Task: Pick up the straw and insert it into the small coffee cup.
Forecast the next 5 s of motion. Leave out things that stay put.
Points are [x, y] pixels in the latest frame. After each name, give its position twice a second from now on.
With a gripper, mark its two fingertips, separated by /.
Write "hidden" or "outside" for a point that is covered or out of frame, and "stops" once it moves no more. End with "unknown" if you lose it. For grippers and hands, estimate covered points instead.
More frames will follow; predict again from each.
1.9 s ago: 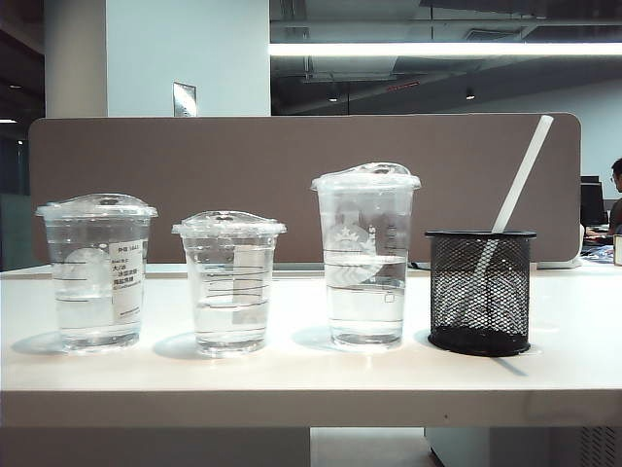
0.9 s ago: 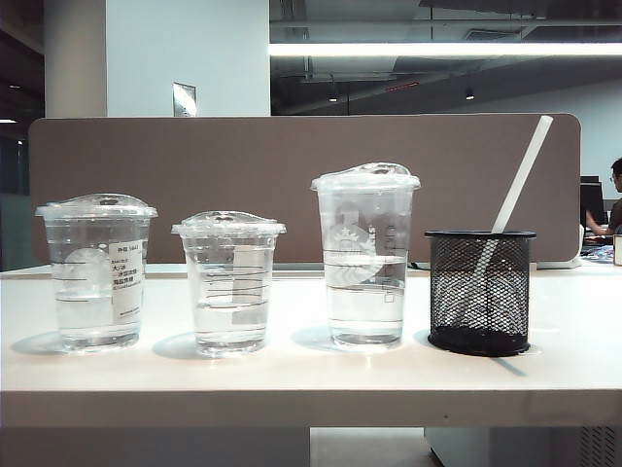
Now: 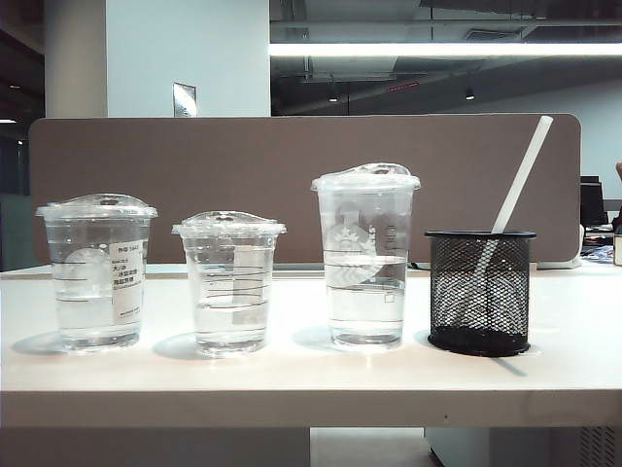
robot's right gripper: outside outside outside outside [600, 20]/[601, 20] outside [620, 253]/outside [618, 258]/[620, 258] [542, 238]/[544, 238] [511, 228]/[540, 228] [488, 205]/[521, 206]

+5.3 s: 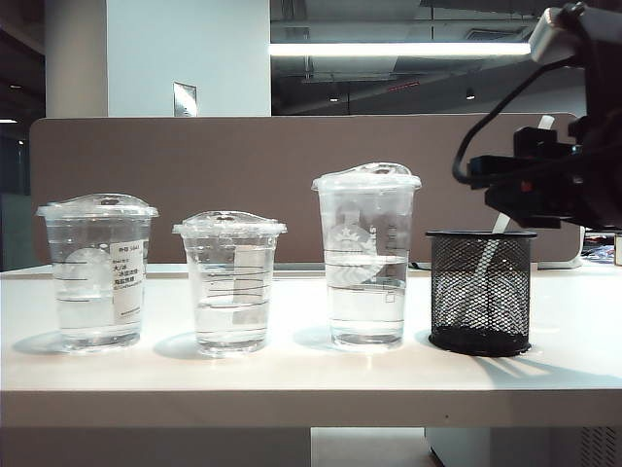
white straw: [501, 227] [505, 221] [499, 202] [512, 104] [420, 19] [289, 44] [255, 110] [238, 129] [222, 179] [214, 221] [214, 221]
black mesh pen holder: [480, 292] [478, 291] [471, 289] [462, 287] stops
robot's right gripper: [488, 204]/[514, 204] [505, 204]/[511, 204] [496, 184]/[500, 184] [511, 88]/[515, 88] outside outside [252, 52]/[256, 53] [228, 40]/[232, 41] [178, 116]/[242, 122] outside outside

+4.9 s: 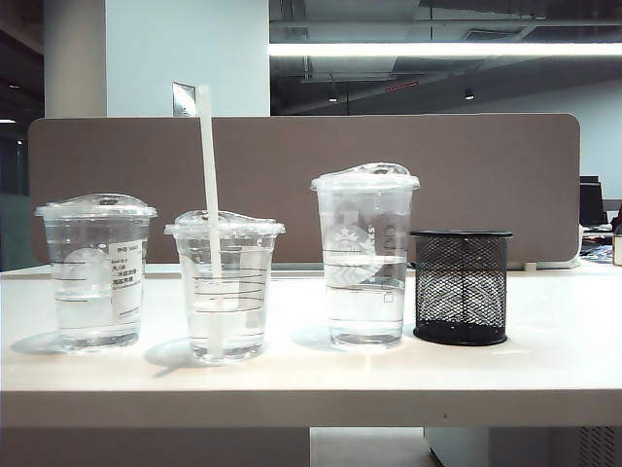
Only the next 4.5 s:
robot's right gripper: outside outside outside [563, 1]/[564, 1] [619, 136]/[620, 136] outside stops

